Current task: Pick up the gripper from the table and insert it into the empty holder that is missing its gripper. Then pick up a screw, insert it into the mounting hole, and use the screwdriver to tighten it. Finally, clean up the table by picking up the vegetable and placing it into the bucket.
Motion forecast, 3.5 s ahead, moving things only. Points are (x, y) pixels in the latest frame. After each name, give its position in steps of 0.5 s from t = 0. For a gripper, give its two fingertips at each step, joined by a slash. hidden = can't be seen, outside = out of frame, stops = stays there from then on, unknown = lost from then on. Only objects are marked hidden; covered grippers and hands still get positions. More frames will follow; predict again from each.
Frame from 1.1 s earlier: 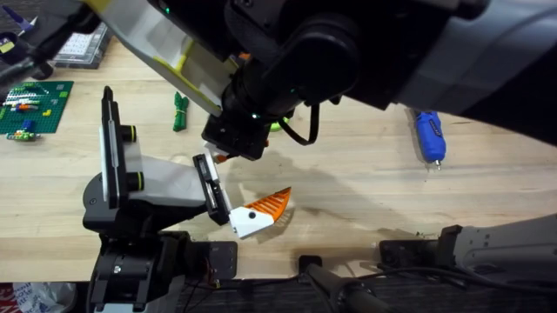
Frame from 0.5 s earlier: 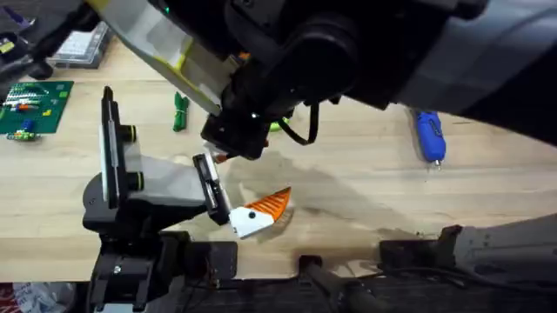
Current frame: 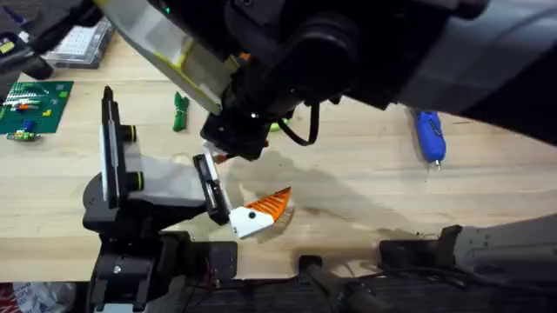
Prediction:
right gripper: (216, 162)/(222, 143) (216, 163)/(222, 144) (216, 163)/(222, 144) (215, 165)/(224, 139) (213, 175)/(233, 125) (214, 177)/(238, 118) stops

